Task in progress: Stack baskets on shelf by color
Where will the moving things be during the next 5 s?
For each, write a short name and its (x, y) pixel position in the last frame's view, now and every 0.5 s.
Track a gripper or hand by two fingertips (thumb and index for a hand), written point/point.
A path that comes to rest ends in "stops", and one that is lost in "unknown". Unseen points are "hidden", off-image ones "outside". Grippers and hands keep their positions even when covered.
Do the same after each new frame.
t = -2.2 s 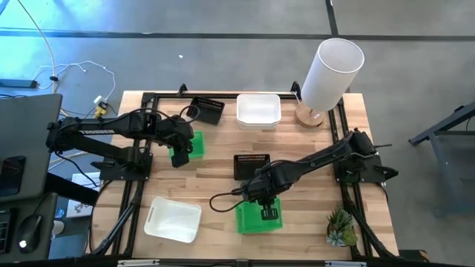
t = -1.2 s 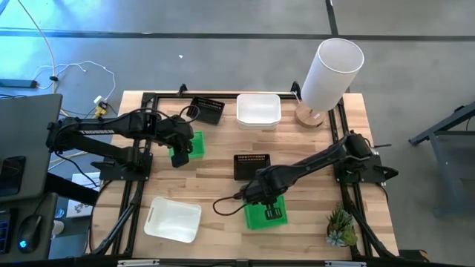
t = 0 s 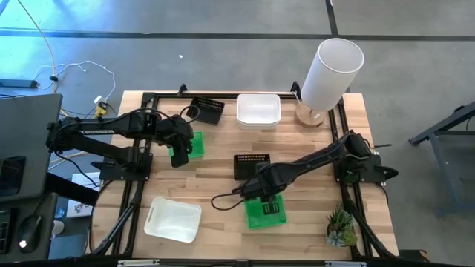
white plastic basket: (173, 220) (173, 220) (173, 220) (173, 220) (173, 220) (173, 220) (173, 220) (173, 220) (173, 219) (179, 215) (188, 208)
robot's left gripper: (191, 144)/(192, 146) (191, 144)/(191, 146) (190, 137)/(191, 144) (185, 150)/(185, 158) (178, 168)/(177, 177) (176, 183)/(174, 192) (178, 192)/(177, 200) (177, 197)/(176, 206) (178, 196)/(177, 202) (181, 198)/(181, 198) (188, 188)/(188, 188)
robot's right gripper: (264, 193)/(263, 188) (255, 180)/(255, 174) (254, 176)/(254, 170) (256, 164)/(256, 159) (266, 150)/(267, 144) (268, 148)/(269, 142) (269, 149)/(270, 143) (272, 149)/(273, 143) (275, 153)/(276, 147) (280, 156)/(281, 150) (281, 150)/(283, 144)

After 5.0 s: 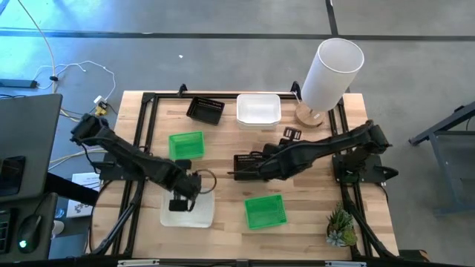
white plastic basket: (188, 208) (202, 178) (214, 146) (217, 113) (213, 98) (215, 101) (216, 102) (219, 104) (222, 104) (227, 102) (245, 97)
robot's left gripper: (188, 188)/(188, 188) (198, 163)/(198, 163) (211, 129)/(211, 129) (207, 97)/(207, 97) (199, 86)/(199, 86) (202, 89)/(202, 89) (202, 90)/(202, 90) (204, 91)/(204, 91) (207, 90)/(208, 91) (209, 85)/(214, 91) (202, 84)/(207, 91)
robot's right gripper: (281, 150)/(283, 144) (282, 139)/(284, 134) (281, 125)/(284, 120) (262, 108)/(266, 102) (240, 96)/(246, 87) (234, 97)/(240, 86) (231, 101)/(236, 91) (232, 94)/(235, 90) (237, 87)/(237, 87) (243, 81)/(243, 81) (258, 73)/(258, 73)

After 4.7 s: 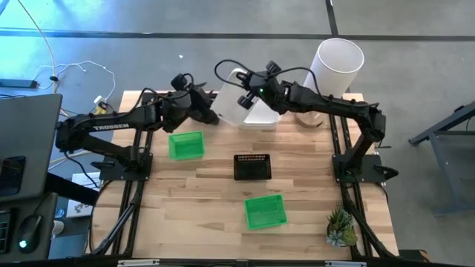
white plastic basket: (235, 97) (252, 97) (267, 100) (266, 100) (261, 101) (255, 106) (255, 106) (258, 106) stops
robot's left gripper: (206, 83)/(211, 89) (200, 86)/(205, 92) (194, 86)/(199, 92) (194, 85)/(199, 91) (195, 85)/(200, 91) stops
robot's right gripper: (248, 76)/(248, 76) (266, 71)/(266, 71) (279, 79)/(279, 79) (288, 83)/(288, 83) (283, 88)/(283, 88) (276, 97)/(276, 97) (277, 100)/(277, 100) (281, 98)/(281, 98) stops

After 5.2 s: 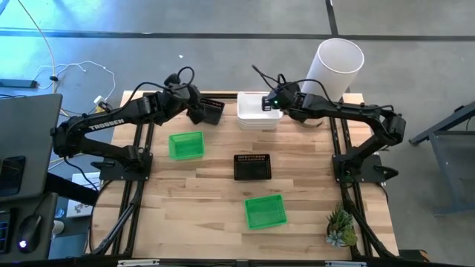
robot's left gripper: (196, 88)/(201, 94) (194, 94)/(198, 100) (204, 102)/(206, 109) (207, 114)/(208, 121) (207, 133)/(207, 140) (206, 146)/(206, 153) (206, 149)/(206, 156) (206, 149)/(206, 156) (206, 148)/(206, 155) (205, 145)/(205, 152) (204, 144)/(205, 151)
robot's right gripper: (275, 98)/(280, 97) (261, 105)/(265, 102) (259, 110)/(262, 107) (257, 134)/(258, 129) (256, 150)/(255, 145) (258, 152)/(257, 146) (259, 148)/(259, 143) (260, 151)/(260, 142) (261, 158)/(260, 149) (262, 160)/(262, 152) (263, 159)/(263, 157)

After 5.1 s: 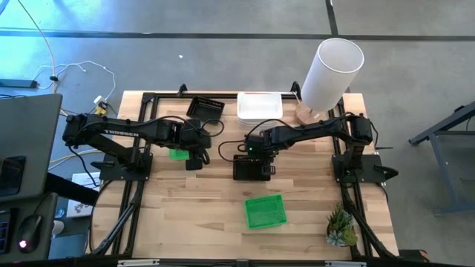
black plastic basket: (252, 168) (242, 160) (226, 138) (212, 105) (206, 86) (208, 93) (209, 101) (209, 107) (206, 111) (203, 113) (203, 114)
human hand: outside outside (31, 255)/(50, 250) (29, 259)/(45, 254) (26, 263)/(39, 257) outside outside (0, 251)/(3, 239) (0, 236)/(10, 222) stops
robot's left gripper: (204, 143)/(205, 150) (200, 128)/(201, 135) (189, 110)/(192, 117) (179, 100)/(183, 106) (177, 99)/(182, 104) (179, 96)/(184, 101) (185, 97)/(191, 101) (188, 97)/(194, 101) (188, 96)/(193, 100) (187, 98)/(191, 101) (190, 101)/(190, 101)
robot's right gripper: (263, 158)/(263, 158) (254, 153)/(254, 153) (239, 131)/(239, 131) (228, 101)/(228, 101) (222, 80)/(222, 80) (228, 91)/(228, 91) (225, 98)/(225, 98) (225, 103)/(225, 103) (223, 108)/(223, 108) stops

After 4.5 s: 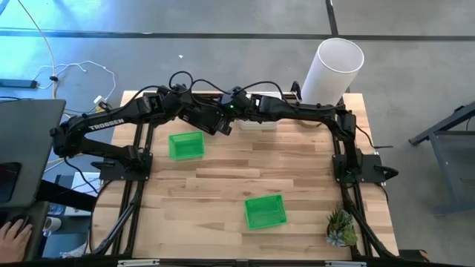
black plastic basket: (203, 113) (203, 114) (204, 109) (207, 104) (208, 101) (206, 102) (206, 106) (207, 109) (207, 112) stops
robot's left gripper: (187, 98)/(191, 101) (190, 101)/(190, 101) (188, 100)/(188, 100) (190, 95)/(190, 95) (196, 98)/(196, 98) (193, 100)/(193, 100) (194, 104)/(194, 104) (195, 104)/(196, 105) (197, 107)/(201, 108) (196, 102)/(200, 103) (190, 101)/(194, 103)
robot's right gripper: (219, 111)/(219, 111) (220, 110)/(220, 110) (222, 105)/(225, 98) (239, 95)/(242, 87) (246, 99)/(250, 91) stops

